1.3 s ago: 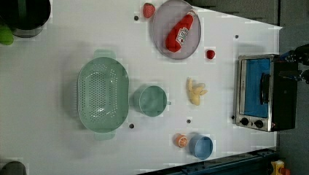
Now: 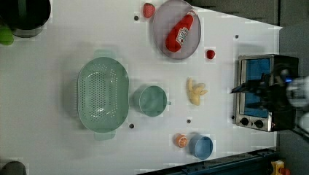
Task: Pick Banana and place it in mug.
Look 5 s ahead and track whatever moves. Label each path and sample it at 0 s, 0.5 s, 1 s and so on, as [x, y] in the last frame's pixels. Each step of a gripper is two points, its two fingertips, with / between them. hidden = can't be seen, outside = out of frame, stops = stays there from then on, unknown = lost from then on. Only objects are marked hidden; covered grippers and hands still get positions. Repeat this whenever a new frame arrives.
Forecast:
peeled yellow toy banana: [196, 92] [196, 92] [196, 92] [196, 92] [196, 94] [198, 94] [225, 96] [255, 89] [225, 96] [174, 107] [163, 107]
black robot gripper: [231, 92]/[245, 106] [212, 90]/[227, 100] [199, 88]/[213, 96] [189, 87]/[205, 95] [188, 89]/[199, 95] [191, 91]/[201, 95] [217, 92]/[226, 95] [247, 82]/[255, 84] [215, 89]/[223, 91] [166, 101]/[174, 103] [169, 98]/[180, 105]

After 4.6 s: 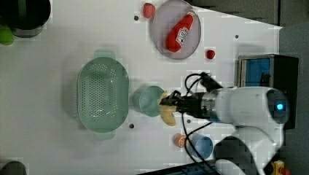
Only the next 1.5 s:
peeled yellow toy banana: [168, 109] [162, 107] [157, 105] [151, 104]
black robot gripper: [160, 102]/[168, 105] [170, 98]/[181, 105] [180, 93]/[194, 105] [190, 89]/[207, 105]

